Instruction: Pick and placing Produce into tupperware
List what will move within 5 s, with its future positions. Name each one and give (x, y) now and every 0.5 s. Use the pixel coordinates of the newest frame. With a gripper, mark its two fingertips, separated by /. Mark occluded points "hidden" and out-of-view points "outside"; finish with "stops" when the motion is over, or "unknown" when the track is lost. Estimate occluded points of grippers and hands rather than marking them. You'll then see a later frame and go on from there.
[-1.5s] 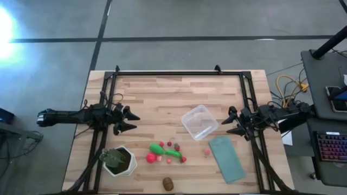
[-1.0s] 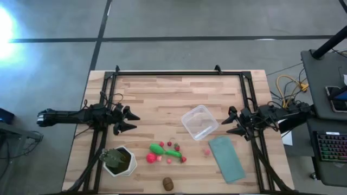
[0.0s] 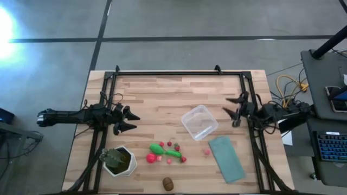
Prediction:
robot's left gripper: (140, 120)/(138, 128) (140, 120)/(138, 127) (140, 117)/(136, 125) (138, 119)/(133, 126) (137, 125)/(130, 132) (138, 126)/(131, 133) stops
robot's right gripper: (223, 107)/(225, 98) (233, 95)/(228, 95) (232, 84)/(230, 79) (205, 110)/(210, 105) (209, 148)/(212, 140) (211, 157)/(216, 151) (206, 160)/(210, 153) (207, 157)/(211, 151) (204, 157)/(208, 151) (207, 154)/(208, 151) (206, 128)/(209, 125)

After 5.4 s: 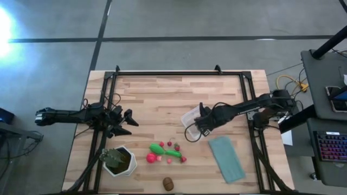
robot's right gripper: (209, 125)/(212, 122) (199, 127)/(206, 121) (186, 152)/(191, 142) (181, 162)/(186, 153) (179, 177)/(181, 167) (178, 189)/(179, 178) (176, 183)/(180, 173) (174, 180)/(178, 171) (168, 180)/(175, 174) (164, 185)/(172, 179) (166, 184)/(172, 177)

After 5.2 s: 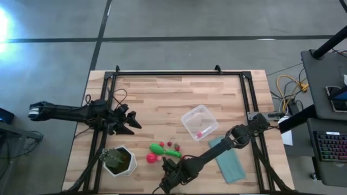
robot's left gripper: (141, 128)/(135, 133) (142, 129)/(136, 134) (142, 128)/(136, 134) (143, 129)/(137, 134) (144, 130)/(139, 135) (148, 125)/(142, 130) (151, 124)/(151, 133) (149, 140)/(149, 148) (149, 146)/(150, 154) (149, 148)/(152, 157) (151, 152)/(152, 161)
robot's right gripper: (165, 182)/(171, 174) (164, 181)/(170, 173) (187, 148)/(195, 142) (196, 122)/(205, 119) (195, 122)/(204, 118) (192, 116)/(202, 109) (196, 120)/(207, 113) (199, 125)/(209, 117) stops

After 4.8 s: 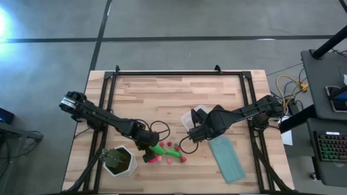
round red fruit: (151, 158) (151, 158) (149, 158) (148, 157) (147, 158) (147, 158) (147, 157) (147, 156) (147, 154) (149, 150) (154, 137)
robot's left gripper: (149, 151)/(152, 159) (155, 152)/(155, 162) (152, 153)/(150, 163) (153, 150)/(152, 161) (150, 154)/(147, 164) (150, 153)/(147, 163) (149, 153)/(145, 163) (150, 152)/(148, 162) (150, 152)/(148, 160) (153, 146)/(151, 155) (158, 133)/(157, 142)
robot's right gripper: (201, 126)/(210, 116) (201, 126)/(209, 117) (200, 127)/(210, 117) (200, 125)/(209, 116) (200, 125)/(209, 116) (200, 125)/(209, 116) (200, 125)/(209, 115) (201, 125)/(210, 115) (202, 125)/(210, 116) (202, 124)/(211, 115) (209, 126)/(217, 116)

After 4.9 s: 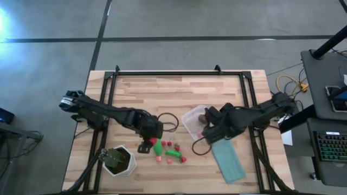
brown kiwi: (203, 119) (203, 119) (203, 119) (203, 119) (203, 119) (204, 119) (204, 119) (204, 119) (204, 119) (203, 117) (197, 114)
round red fruit: (152, 140) (160, 128) (174, 123) (188, 119) (196, 116) (192, 117) (191, 122) (190, 122) (190, 122) (189, 121) (187, 123)
robot's left gripper: (157, 136)/(155, 144) (165, 123)/(164, 131) (182, 115)/(181, 123) (193, 113)/(192, 121) (199, 112)/(199, 120) (197, 109)/(198, 119) (196, 110)/(196, 120) (194, 110)/(194, 120) (191, 111)/(191, 121) (185, 114)/(185, 124) (189, 108)/(189, 119)
robot's right gripper: (207, 124)/(216, 114) (213, 127)/(217, 114) (232, 113)/(232, 101) (229, 118)/(227, 108) (226, 120)/(225, 110) (227, 119)/(226, 109) (229, 119)/(226, 108) (224, 120)/(222, 109) (220, 120)/(219, 110) (217, 118)/(217, 109) (216, 115)/(217, 106)

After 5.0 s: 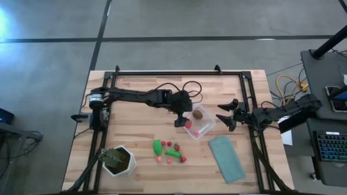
robot's left gripper: (189, 108)/(189, 119) (185, 107)/(185, 118) (183, 106)/(185, 116) (183, 104)/(186, 115) (177, 125)/(177, 137) (177, 139)/(176, 150) (181, 147)/(179, 159) (169, 141)/(168, 152) (154, 133)/(162, 138) (152, 144)/(161, 147) (154, 144)/(163, 147)
robot's right gripper: (216, 115)/(217, 106) (216, 116)/(216, 106) (218, 114)/(217, 105) (226, 132)/(218, 121) (227, 131)/(219, 120) (222, 129)/(215, 119) stops

